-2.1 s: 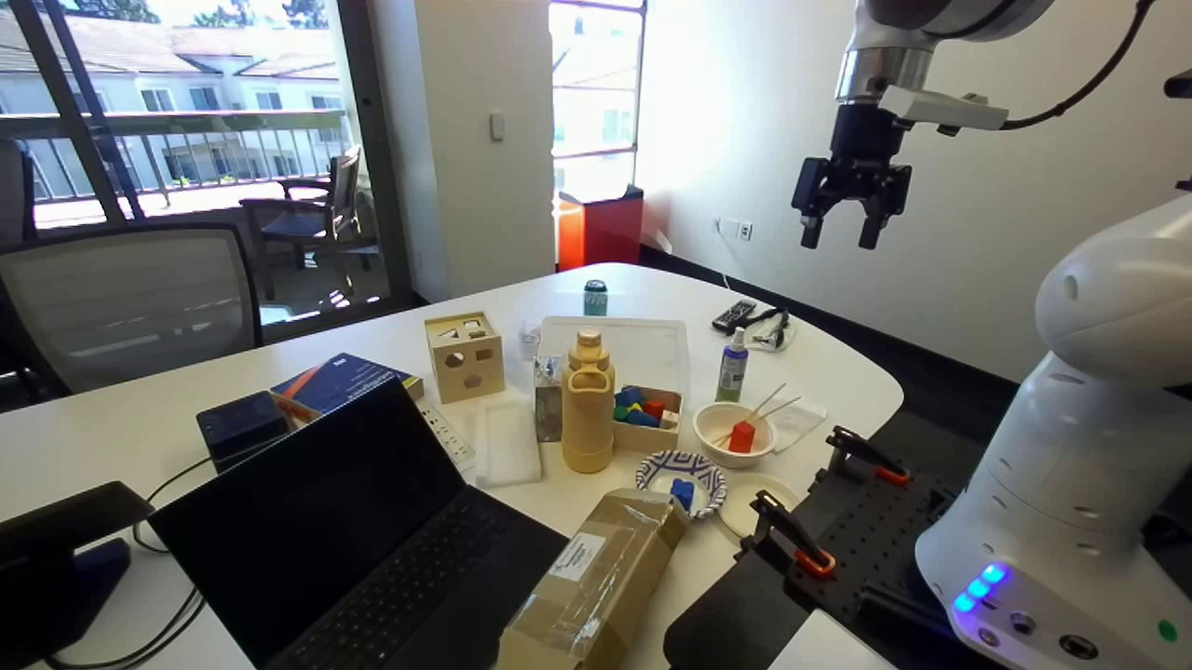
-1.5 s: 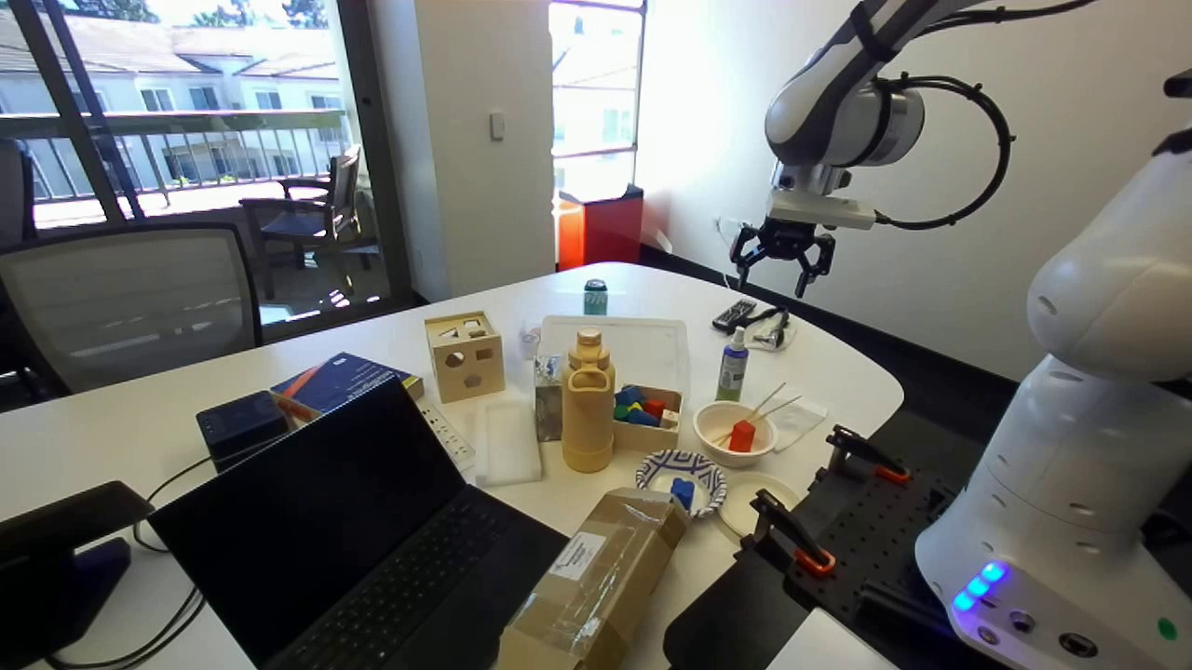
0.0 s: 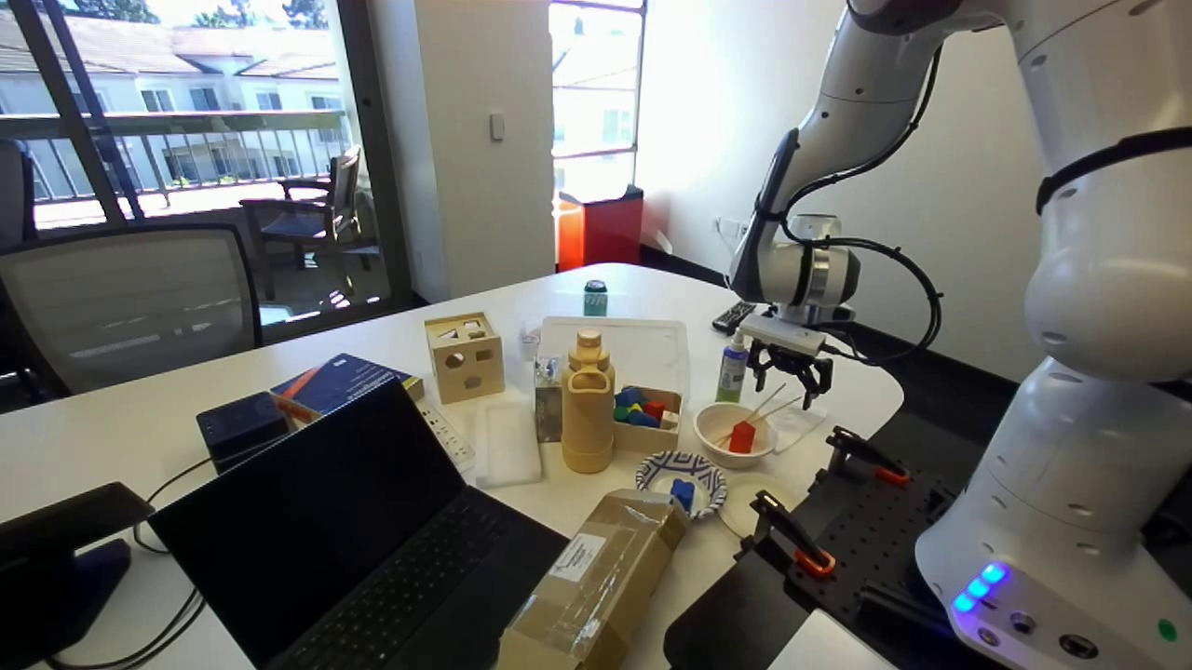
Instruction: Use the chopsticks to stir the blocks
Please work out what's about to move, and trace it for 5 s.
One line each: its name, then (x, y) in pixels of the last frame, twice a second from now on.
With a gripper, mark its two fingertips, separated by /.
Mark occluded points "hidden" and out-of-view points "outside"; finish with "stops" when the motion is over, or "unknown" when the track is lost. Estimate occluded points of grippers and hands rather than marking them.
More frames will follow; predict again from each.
wooden chopstick: (751, 415) (751, 415) (751, 415) (753, 411) (755, 408) (741, 396) (707, 375) (674, 353) (662, 353) stops
wooden chopstick: (760, 419) (760, 419) (760, 418) (759, 412) (758, 407) (742, 394) (709, 373) (676, 351) (663, 351) stops
gripper: (806, 406)/(763, 390) (801, 413)/(759, 398) (797, 417)/(761, 404) (784, 414)/(772, 410) (781, 400)/(778, 399) (772, 352)/(770, 351) (713, 314)/(710, 314) (687, 301)/(684, 300) (674, 307)/(671, 306) stops

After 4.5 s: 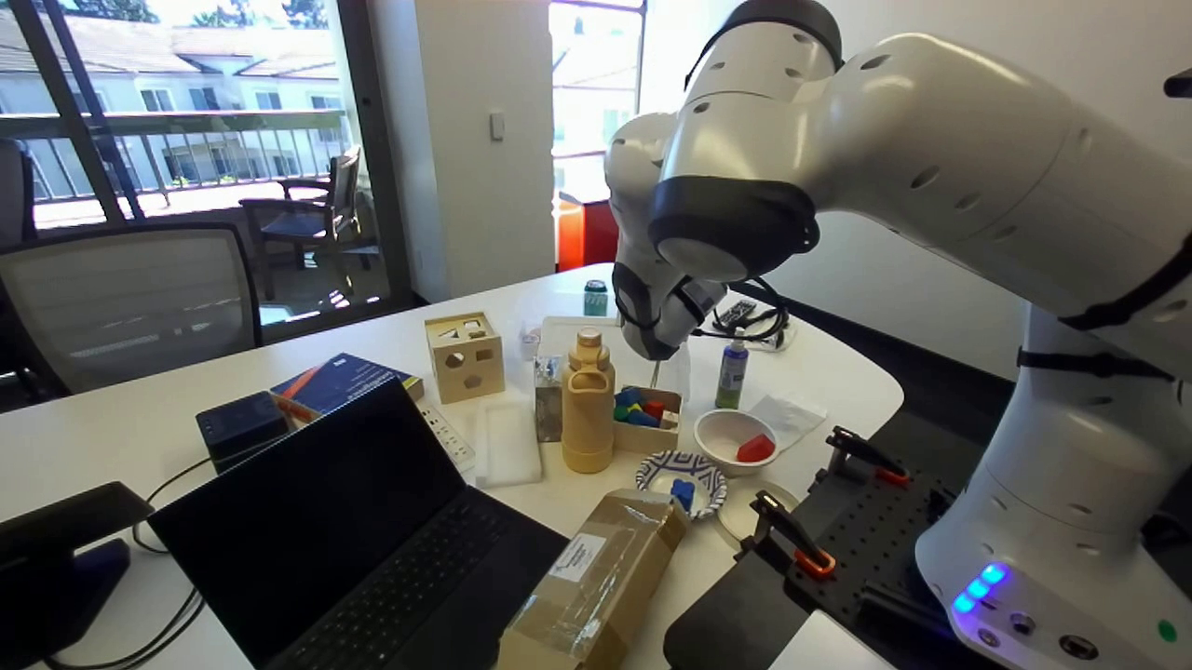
wooden chopstick: (659, 363) (658, 361) (658, 363) (658, 382) (656, 393) (659, 394) (663, 393) (658, 391) (652, 387) (658, 387) (671, 390)
wooden chopstick: (661, 361) (659, 360) (659, 361) (658, 380) (658, 391) (661, 392) (665, 391) (660, 389) (654, 385) (659, 385) (671, 389)
gripper: (673, 308)/(671, 308) (670, 307)/(667, 307) (672, 308)/(670, 308) (674, 326)/(671, 326) (667, 344)/(664, 344) (667, 332)/(664, 331) (677, 332)/(674, 332) (672, 339)/(669, 338) (664, 336)/(661, 335) (676, 332)/(673, 331) (682, 343)/(679, 343)

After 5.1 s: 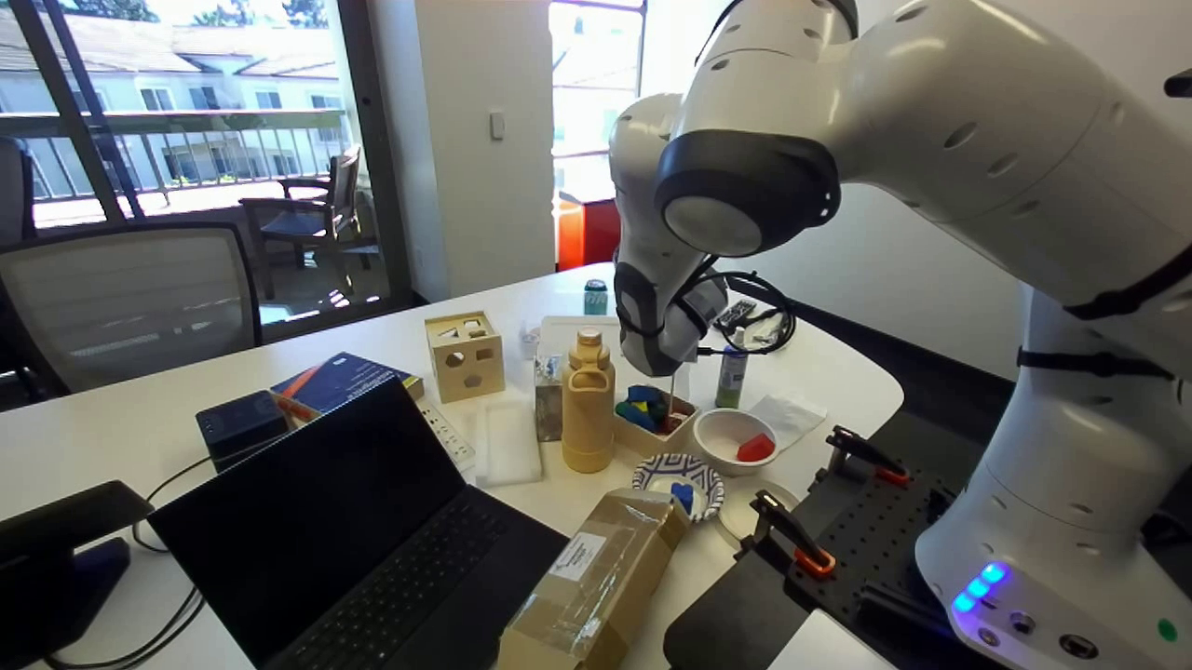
wooden chopstick: (672, 391) (660, 389) (664, 393) (660, 396) (660, 395) (664, 392) (674, 378) (707, 335) (738, 353) (759, 376) (748, 399)
wooden chopstick: (672, 389) (661, 388) (665, 391) (662, 394) (662, 393) (666, 390) (676, 376) (709, 333) (740, 351) (761, 374) (750, 397)
gripper: (680, 344)/(677, 344) (668, 344)/(665, 344) (674, 331)/(671, 331) (678, 341)/(676, 341) (671, 337)/(668, 337) (679, 333)/(676, 332) (690, 321)/(687, 321) (725, 296)/(722, 295) (789, 319)/(785, 318) (784, 340)/(780, 339) (772, 359)/(769, 359)

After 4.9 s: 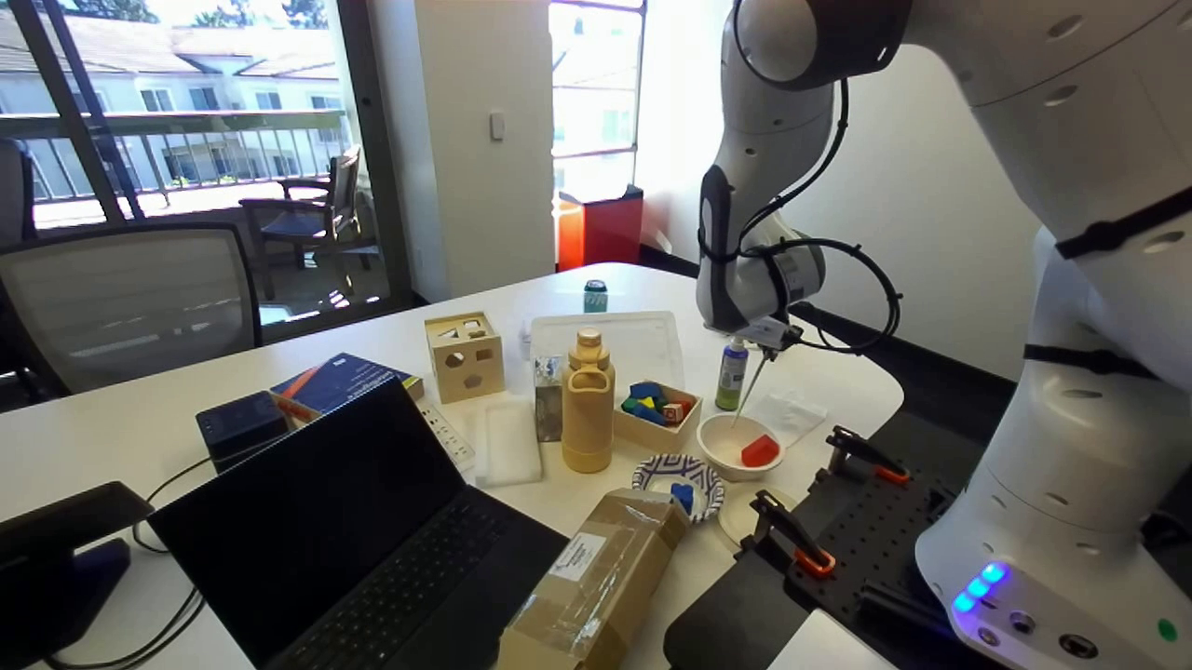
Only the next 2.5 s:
wooden chopstick: (749, 395) (745, 412) (741, 419) stops
wooden chopstick: (751, 393) (747, 410) (743, 417) stops
gripper: (773, 355)/(770, 355) (767, 372)/(764, 371) (761, 377)/(758, 377) (758, 381)/(755, 380) (769, 383)/(743, 378) (773, 378)/(731, 371)

